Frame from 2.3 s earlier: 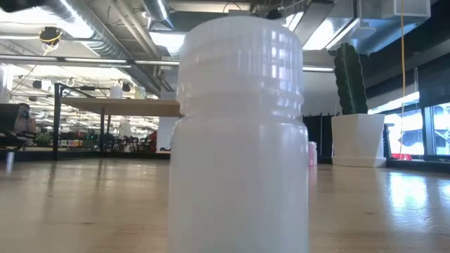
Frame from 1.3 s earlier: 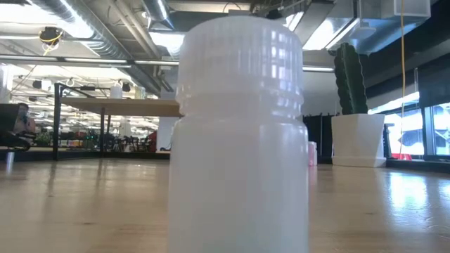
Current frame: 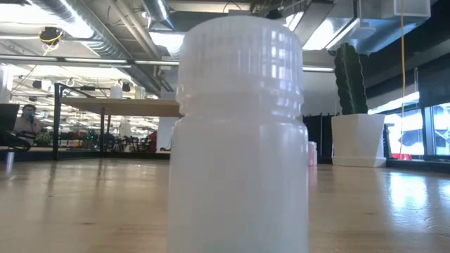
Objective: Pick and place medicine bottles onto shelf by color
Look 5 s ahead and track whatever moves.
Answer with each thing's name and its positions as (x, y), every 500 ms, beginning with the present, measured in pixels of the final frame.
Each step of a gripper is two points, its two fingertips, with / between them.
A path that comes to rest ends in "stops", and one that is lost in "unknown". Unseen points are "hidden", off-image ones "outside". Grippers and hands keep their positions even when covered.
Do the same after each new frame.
yellow medicine bottle: hidden hidden hidden hidden hidden hidden hidden (45, 28) (109, 29) (128, 49) (132, 63)
robot's left gripper: outside outside outside outside outside outside outside (54, 33)/(54, 27) (113, 20)/(116, 16) (128, 51)/(130, 50) (129, 74)/(132, 74)

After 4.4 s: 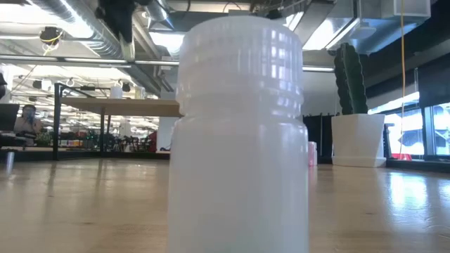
yellow medicine bottle: (127, 46) (131, 60) (135, 74) (136, 77) (138, 84) (133, 86) stops
robot's left gripper: (126, 45)/(129, 43) (131, 71)/(134, 71) (134, 75)/(136, 75) (135, 75)/(138, 75) (137, 81)/(141, 81) (131, 83)/(135, 83) (132, 88)/(136, 88) (131, 87)/(136, 88) (129, 87)/(137, 88) (128, 86)/(138, 87) (131, 59)/(141, 58)

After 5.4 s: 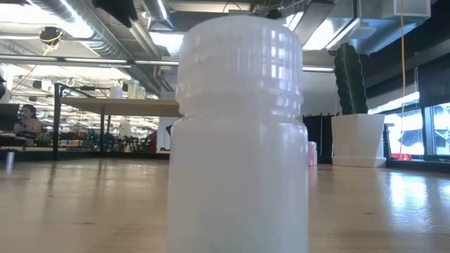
robot's left gripper: (130, 27)/(136, 21) outside outside outside outside (145, 28)/outside (162, 39)/(137, 1) (160, 50)/outside (189, 62)/outside (221, 87)/outside (252, 86)/outside

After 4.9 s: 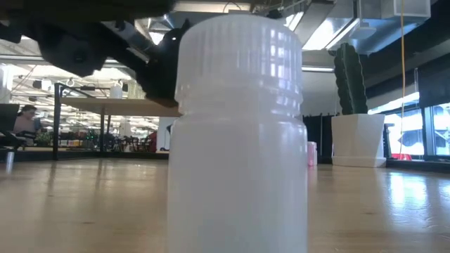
white medicine bottle: (239, 144) (239, 144) (239, 144) (239, 144) (239, 144) (239, 144) (240, 145) (242, 147) (247, 153) (228, 135) (188, 63)
robot's left gripper: (247, 91)/outside (264, 93)/outside (256, 116)/(147, 35) (266, 110)/(168, 28) (299, 130)/(197, 37) (296, 136)/(233, 43) (285, 138)/(229, 57) (283, 133)/(247, 80) (280, 133)/(265, 102) (252, 109)/(245, 93) (192, 59)/(195, 44)

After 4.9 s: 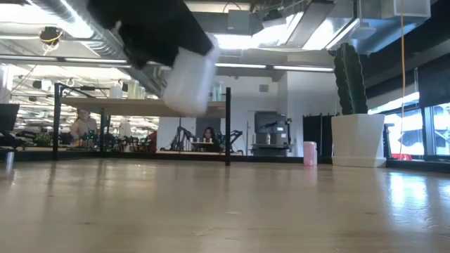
white medicine bottle: (191, 74) (173, 15) (146, 11) (123, 22) (109, 38) (101, 52) (94, 67) (94, 78) (99, 80) (101, 84) (102, 85)
robot's left gripper: (205, 68)/(206, 53) outside (148, 8)/outside (124, 23)/(130, 17) (110, 37)/(119, 35) (94, 59)/(104, 58) (92, 65)/(102, 64) (92, 75)/(102, 75) (96, 76)/(106, 77) (101, 80)/(111, 81) (102, 80)/(112, 81)

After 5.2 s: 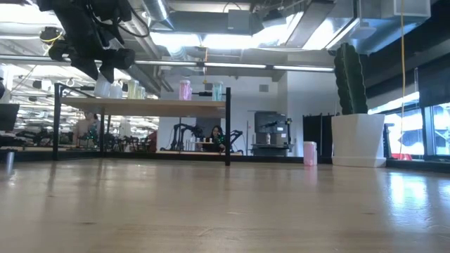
robot's left gripper: (102, 80)/(112, 81) (103, 81)/(112, 82) (102, 80)/(112, 81) (99, 85)/(109, 86) (101, 85)/(111, 85) (98, 84)/(113, 85) (95, 83)/(115, 83) (97, 62)/(115, 61) (105, 54)/(117, 51) (99, 62)/(103, 61) (102, 78)/(102, 78)

